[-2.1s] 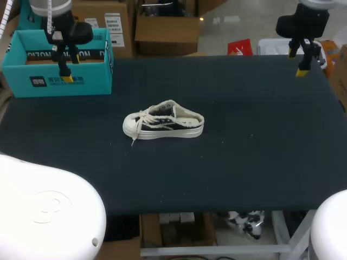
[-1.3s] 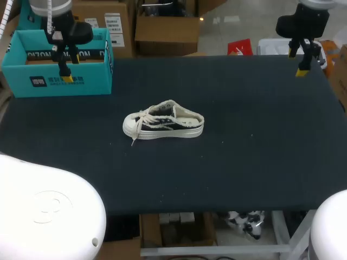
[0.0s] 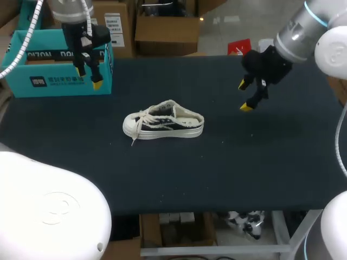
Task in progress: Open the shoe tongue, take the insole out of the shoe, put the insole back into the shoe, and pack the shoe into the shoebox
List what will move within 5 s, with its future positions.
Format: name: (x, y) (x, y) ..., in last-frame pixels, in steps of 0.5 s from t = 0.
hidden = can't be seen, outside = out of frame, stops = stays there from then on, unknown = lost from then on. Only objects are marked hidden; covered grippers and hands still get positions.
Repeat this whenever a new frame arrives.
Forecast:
robot's left gripper: (90, 78) (94, 77) (115, 86) (128, 90) (135, 94) (139, 97) (141, 98) (151, 99) (162, 104) (165, 108) (165, 106)
robot's right gripper: (244, 96) (240, 98) (215, 112) (202, 121) (198, 124) (196, 126) (193, 127) stops

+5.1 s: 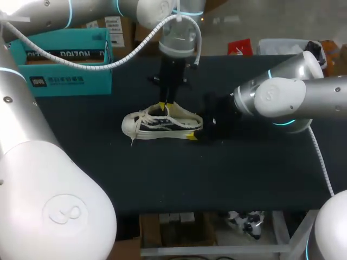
robot's left gripper: (165, 105) (150, 104) (137, 109) (134, 110) (139, 91) (153, 88) (156, 87) (164, 99) (165, 107) (166, 114) (166, 124)

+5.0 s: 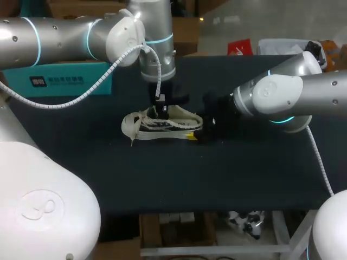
robot's left gripper: (166, 124) (166, 130) (164, 130) (163, 129) (164, 128) (165, 123) (166, 120) (168, 121) (171, 116) (167, 113) (165, 114)

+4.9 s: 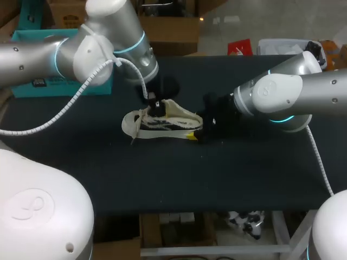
robot's left gripper: (165, 115) (168, 120) (167, 127) (166, 130) (165, 130) (163, 123) (164, 119) (167, 116) (168, 112) (169, 108) (166, 111)

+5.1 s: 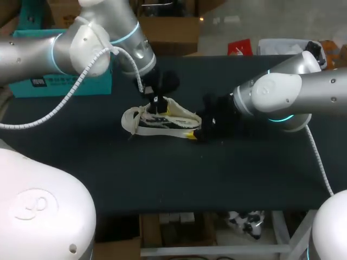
robot's left gripper: (167, 111) (167, 117) (166, 125) (165, 130) (163, 129) (163, 129) (163, 128) (163, 126) (165, 122) (167, 118) (168, 116)

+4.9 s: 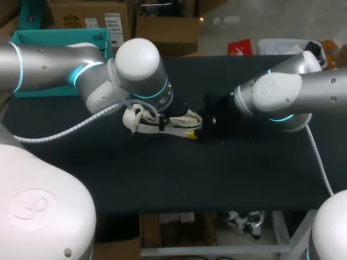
white and blue insole: (164, 119) (164, 118) (165, 115) (169, 110) (173, 104) (174, 97) (166, 90) (135, 94) (108, 105) (97, 112) (98, 113)
robot's left gripper: (168, 117) (169, 114) (168, 112) (167, 107) (172, 97) (177, 91) (162, 83) (129, 87) (102, 99) (92, 105) (93, 107)
robot's right gripper: (193, 126) (193, 127) (192, 128) (192, 128) (193, 128) (205, 126) (215, 109) (199, 96) (179, 99) (171, 104) (171, 105)

